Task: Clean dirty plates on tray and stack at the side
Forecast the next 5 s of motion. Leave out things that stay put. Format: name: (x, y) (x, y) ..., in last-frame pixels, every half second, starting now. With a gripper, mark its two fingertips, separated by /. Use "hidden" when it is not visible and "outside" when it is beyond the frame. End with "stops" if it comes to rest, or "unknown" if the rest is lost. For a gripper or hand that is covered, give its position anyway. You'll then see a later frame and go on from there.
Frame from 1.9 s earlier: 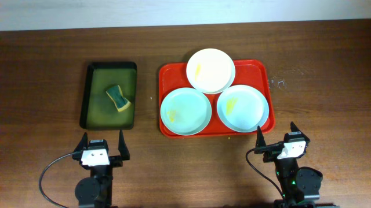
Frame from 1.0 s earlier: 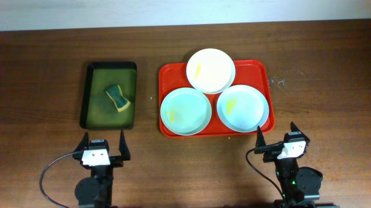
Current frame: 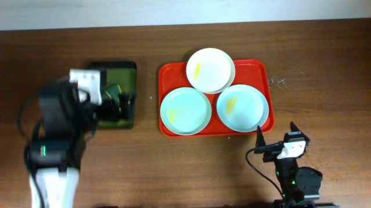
green and yellow sponge: (118, 98) (118, 98) (118, 98) (117, 100) (117, 99) (117, 100) (108, 85) (113, 77) (132, 81) (161, 95) (190, 108)
robot's left gripper: (100, 90)/(129, 91) (94, 89)/(118, 75) (111, 99)/(120, 93) (108, 111)/(128, 100) (103, 99)/(125, 88) (102, 104)/(125, 93) (105, 83)/(105, 83) (108, 89)/(108, 89) (177, 95)/(177, 95) (180, 107)/(201, 100) (98, 130)/(126, 112)

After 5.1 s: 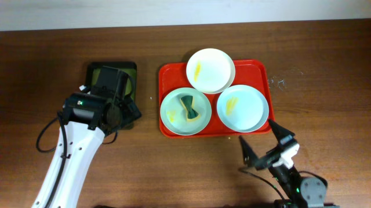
green and yellow sponge: (190, 108) (190, 108) (190, 108) (190, 108) (191, 108) (191, 108) (191, 108) (188, 109) (182, 111) (174, 113) (188, 113)
robot's left gripper: (98, 132)/(126, 114) (99, 134)/(127, 116) (99, 134)/(127, 116) (104, 134)/(132, 116) (116, 122)/(132, 110) (166, 102)/(177, 97) (184, 101)/(194, 97) (189, 103)/(189, 103) (164, 99)/(164, 99) (171, 107)/(171, 107) (187, 102)/(187, 102)
robot's right gripper: (238, 135)/(266, 119) (251, 148)/(291, 115) (210, 93)/(223, 93) (207, 101)/(217, 98) (211, 104)/(213, 103) stops

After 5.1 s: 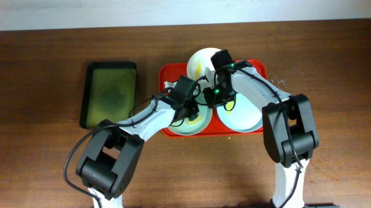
green and yellow sponge: (192, 113) hidden (130, 125) (116, 132) (116, 131) (117, 129) (118, 126) (118, 125) (118, 124) (118, 118) (120, 94)
pale green plate: (187, 112) (188, 112) (197, 99) (208, 83) (231, 81) (293, 64) (295, 73) stops
white plate: (211, 70) (211, 70) (211, 70) (212, 69) (216, 68) (216, 68) (216, 68) (214, 68) (208, 74) (190, 93) (187, 95)
robot's left gripper: (187, 106)/(187, 106) (157, 106)/(157, 106) (107, 125)/(107, 125) (104, 127)/(104, 127) (105, 126)/(105, 126) (105, 125)/(105, 125) (106, 121)/(106, 121) (106, 119)/(106, 119) (106, 119)/(106, 119) (107, 115)/(107, 115) (111, 96)/(111, 96)
robot's right gripper: (212, 106)/(213, 106) (214, 108)/(214, 108) (204, 89)/(204, 89) (205, 77)/(205, 77) (254, 73)/(254, 73) (321, 78)/(321, 78) (309, 32)/(327, 44) (236, 62)/(248, 61) (236, 68)/(236, 68) (214, 88)/(218, 87) (208, 90)/(213, 89)

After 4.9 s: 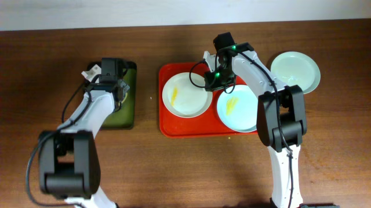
green and yellow sponge: (120, 95) (118, 90) (158, 98) (177, 104) (182, 108) (187, 112) (187, 114) (183, 115) (143, 115) (108, 117) (96, 121)
white plate: (187, 95) (187, 95) (189, 106) (190, 111) (190, 111) (190, 110) (190, 110) (189, 110) (197, 98) (207, 81) (220, 60)
robot's left gripper: (110, 90)/(110, 90) (109, 85)/(109, 85) (158, 84)/(158, 84) (178, 96)/(178, 96) (180, 103)/(180, 103) (178, 97)/(178, 97) (167, 107)/(167, 107) (181, 108)/(181, 108) (148, 96)/(148, 96) (88, 115)/(88, 115) (87, 117)/(87, 117)
robot's right gripper: (208, 91)/(212, 89) (208, 89)/(212, 88) (212, 103)/(214, 102) (215, 109)/(219, 108) (214, 107)/(218, 106) (214, 106)/(218, 106) (214, 106)/(218, 105) (214, 106)/(218, 105) (217, 105)/(217, 105) (212, 66)/(212, 66) (224, 52)/(224, 52)

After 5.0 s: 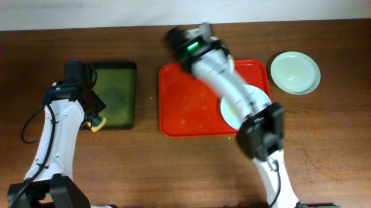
green and yellow sponge: (96, 121) (97, 120) (98, 120) (99, 120) (100, 120) (101, 118) (103, 114) (116, 102) (146, 90) (180, 96) (183, 106)
white plate: (220, 60) (300, 54) (296, 72) stops
light blue plate: (246, 108) (246, 108) (246, 108) (246, 108) (246, 108) (238, 107) (224, 105) (206, 105) (198, 108) (196, 109) (195, 110)
robot's left gripper: (87, 117)/(87, 117) (88, 115)/(88, 115) (89, 116)/(89, 116) (90, 115)/(90, 115) (91, 115)/(91, 115) (91, 115)/(91, 115) (92, 114)/(92, 114) (107, 99)/(107, 99) (109, 75)/(109, 75) (188, 92)/(188, 92) (181, 102)/(181, 102)
robot's right gripper: (224, 52)/(224, 52) (323, 62)/(324, 62) (337, 51)/(352, 60) (270, 99)/(289, 105) (266, 109)/(279, 113) (257, 109)/(267, 112) (248, 101)/(257, 102) (233, 104)/(233, 104) (224, 102)/(224, 102) (222, 105)/(222, 105) (223, 107)/(223, 107)

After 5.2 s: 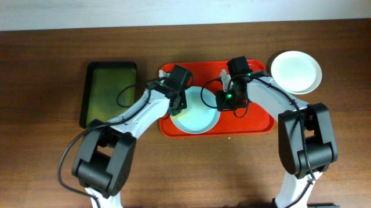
green and yellow sponge: (178, 108) (189, 116) (149, 107) (116, 101) stops
light blue plate: (195, 110) (196, 111) (194, 111) (198, 107) (209, 87) (233, 67) (284, 65) (299, 68) (296, 72) stops
robot's left gripper: (171, 100)/(171, 100) (183, 109)/(183, 109) (143, 88)/(143, 88) (108, 102)/(113, 98) (92, 96)/(114, 78) stops
robot's right gripper: (222, 108)/(222, 108) (223, 108)/(223, 108) (223, 108)/(223, 108) (223, 108)/(223, 108) (228, 74)/(228, 74) (216, 54)/(216, 54) (313, 63)/(313, 63) (320, 59)/(338, 75) (299, 68)/(328, 87) (266, 131)/(298, 143) (247, 128)/(275, 123)

